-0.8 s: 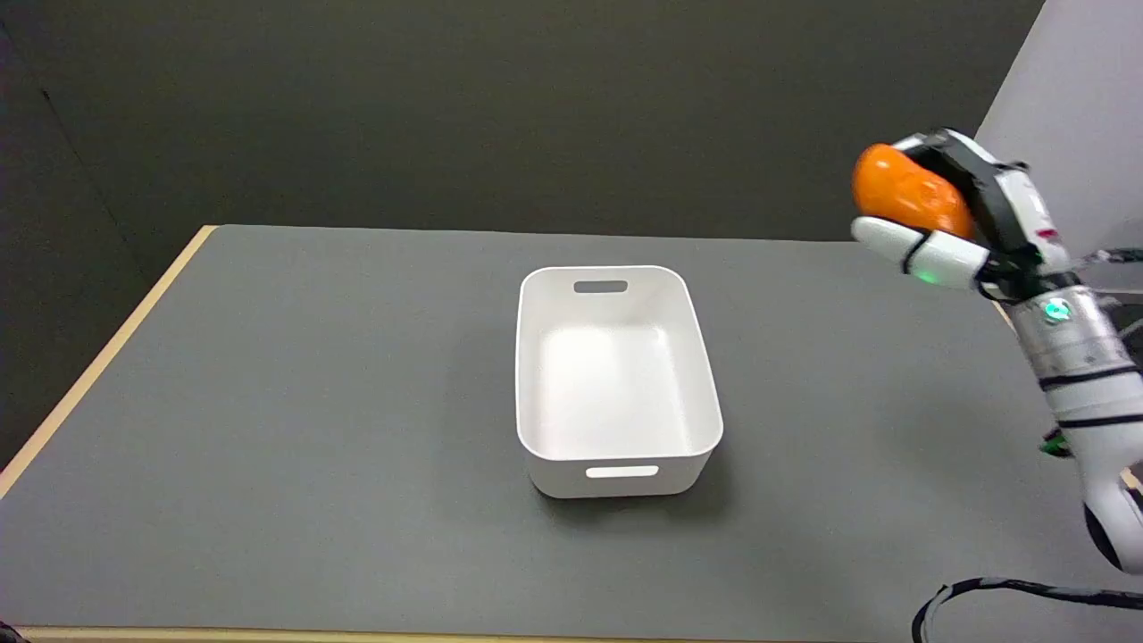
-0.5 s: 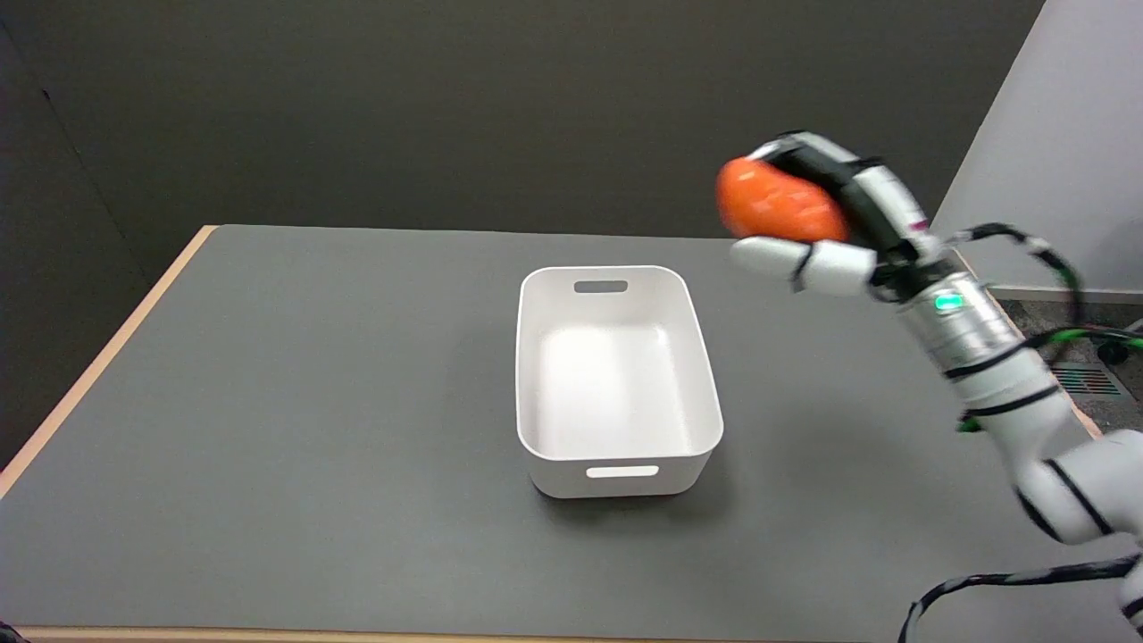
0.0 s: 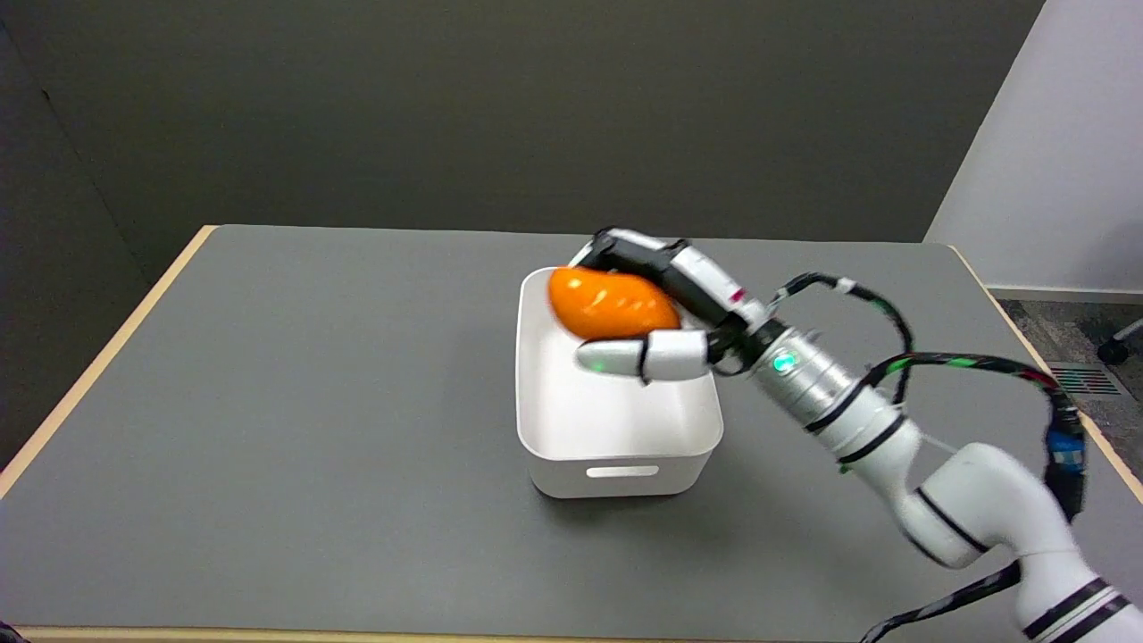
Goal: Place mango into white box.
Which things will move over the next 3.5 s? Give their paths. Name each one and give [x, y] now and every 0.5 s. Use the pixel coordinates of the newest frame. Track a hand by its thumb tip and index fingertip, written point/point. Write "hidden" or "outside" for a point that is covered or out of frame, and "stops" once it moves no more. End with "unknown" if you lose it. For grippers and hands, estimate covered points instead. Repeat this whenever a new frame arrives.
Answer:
orange mango: [613, 305] [555, 347] [584, 333] [612, 319] [586, 366] [571, 391] stops
white and black robot hand: [580, 355]/[571, 266] [523, 393]/[521, 313] [553, 376]/[554, 301] [583, 359]/[586, 290] [580, 367]/[592, 280] [604, 334]/[630, 235] [690, 246]/[723, 164] [759, 182]/[791, 116]

